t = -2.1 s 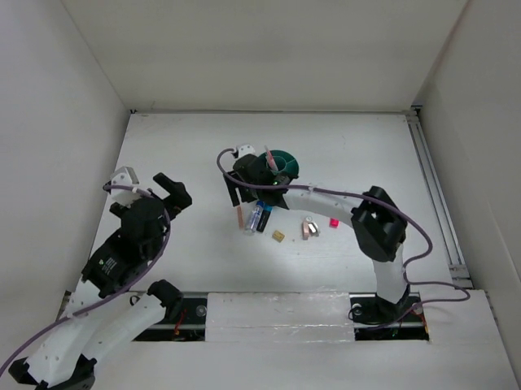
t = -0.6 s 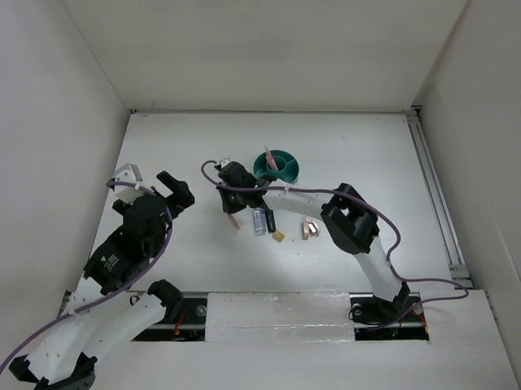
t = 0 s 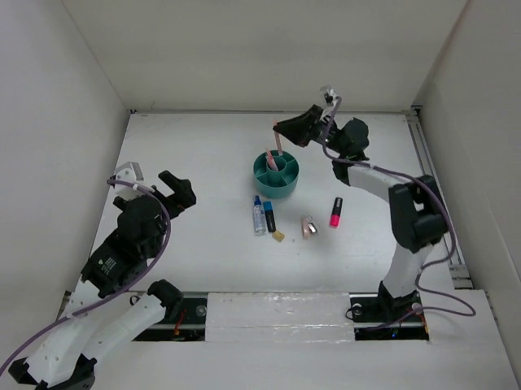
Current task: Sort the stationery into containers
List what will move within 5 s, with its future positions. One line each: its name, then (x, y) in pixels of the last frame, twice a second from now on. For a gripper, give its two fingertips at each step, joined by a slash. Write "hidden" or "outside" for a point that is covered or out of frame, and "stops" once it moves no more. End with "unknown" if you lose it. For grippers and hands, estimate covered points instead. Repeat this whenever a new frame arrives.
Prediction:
orange pen: (278, 139) (280, 153) (280, 148) (278, 148) (275, 153) (273, 158) (274, 160) stops
robot's left gripper: (158, 195)/(188, 180) (166, 191)/(198, 180) (169, 191)/(200, 180) (171, 191)/(203, 181) (171, 190)/(203, 181) (173, 190)/(205, 181) (174, 189)/(206, 181) (174, 190)/(206, 181) (176, 194)/(208, 184) (179, 193)/(211, 185) (181, 193)/(213, 186)
robot's right gripper: (274, 126)/(275, 125) (275, 143)/(276, 143) (276, 129)/(276, 129) (274, 138)/(274, 138) (270, 141)/(270, 140) (271, 154)/(272, 153) (273, 154)/(274, 149) (286, 104)/(305, 102) (317, 188)/(342, 191) (303, 228)/(322, 225) (300, 225)/(318, 222)

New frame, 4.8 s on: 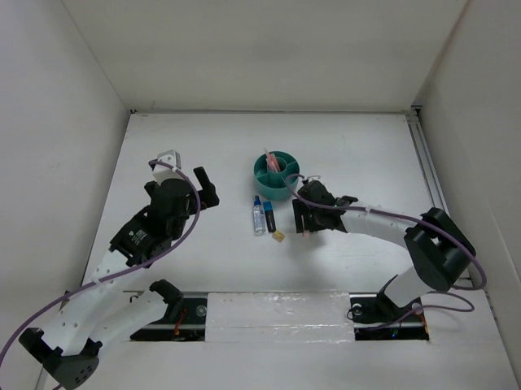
pink mini stapler: (309, 228) (309, 228) (309, 228) hidden (291, 213) (274, 216) (263, 218) (259, 218) (259, 216) (259, 213) (260, 192)
robot's left gripper: (181, 193)/(212, 185) (181, 194)/(213, 186) (181, 194)/(213, 186) (198, 194)/(228, 188) (242, 198)/(263, 197) (253, 206)/(270, 206) (259, 207)/(266, 207) (258, 207)/(266, 207) (258, 206)/(262, 206) (259, 204)/(263, 204) (253, 193)/(258, 193)
robot's right gripper: (298, 227)/(317, 224) (302, 225)/(317, 223) (304, 230)/(313, 229) (293, 224)/(302, 221) (285, 224)/(293, 218) (267, 222)/(274, 215) (253, 222)/(260, 215) (251, 220)/(258, 213) (251, 217)/(258, 210) (250, 217)/(260, 209) (256, 221)/(281, 202)

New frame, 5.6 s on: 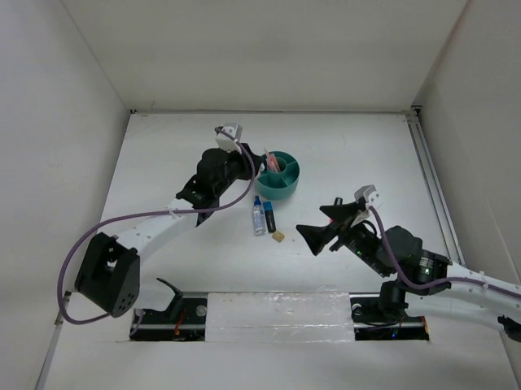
robot's left gripper: (254, 155)/(260, 156) (249, 140)/(255, 140) (249, 140)/(255, 140) (255, 141)/(261, 141) (257, 143)/(262, 143) (255, 152)/(260, 152) (257, 153)/(262, 153) (255, 156)/(264, 156) (244, 151)/(267, 149) (218, 161)/(244, 151) (210, 189)/(235, 177)
robot's right gripper: (296, 224)/(318, 207) (298, 226)/(321, 209) (300, 228)/(323, 212) (298, 229)/(322, 213) (298, 230)/(321, 213) (298, 230)/(322, 213) (298, 230)/(321, 213) (297, 231)/(320, 213) (294, 232)/(318, 214) (272, 242)/(295, 224) (264, 235)/(282, 220)

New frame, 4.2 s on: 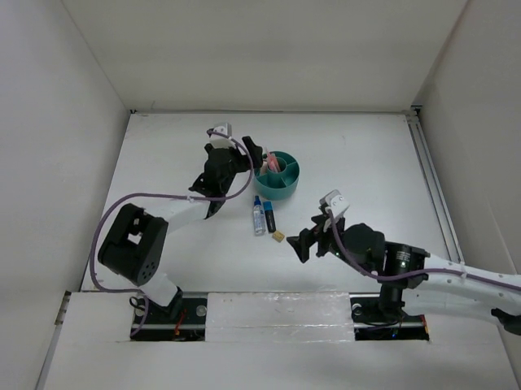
robot's left gripper: (235, 151)/(260, 147) (215, 173)/(240, 161) (202, 184)/(228, 172) (167, 188)/(198, 175) (169, 190)/(201, 180) stops
robot's right gripper: (286, 236)/(310, 218) (266, 243)/(287, 225) (264, 238)/(280, 225) (259, 238)/(275, 227) (270, 240)/(288, 231) (268, 239)/(281, 232) (270, 238)/(282, 234) (270, 238)/(282, 235) (275, 237)/(281, 236) (286, 240)/(292, 238) (308, 167)/(314, 167)

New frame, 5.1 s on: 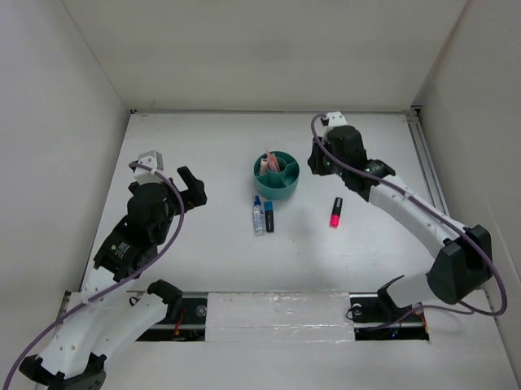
robot's right gripper: (308, 162)/(314, 161) (287, 149)/(291, 147) (282, 150)/(286, 147) (281, 156)/(285, 153) (280, 157)/(285, 154) (280, 156)/(289, 149) (297, 137)/(323, 132) (330, 186)/(357, 195) (329, 207)/(352, 215) (332, 207)/(349, 212) (334, 207)/(343, 209)

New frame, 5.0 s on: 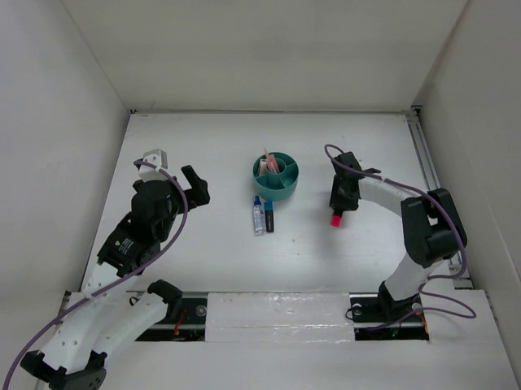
pink-capped black highlighter: (338, 212) (335, 205) (321, 162) (299, 150) (290, 154) (288, 163) (289, 168) (290, 172) hidden (292, 173) (292, 173)
robot's right gripper: (334, 207)/(344, 209) (335, 206)/(342, 207) (317, 152)/(324, 153) (290, 134)/(295, 133) (285, 146)/(290, 144) (284, 159)/(288, 157) (285, 162)/(289, 160) (284, 166)/(293, 161) (281, 163)/(292, 158) (271, 207)/(279, 205) (270, 219)/(278, 218)

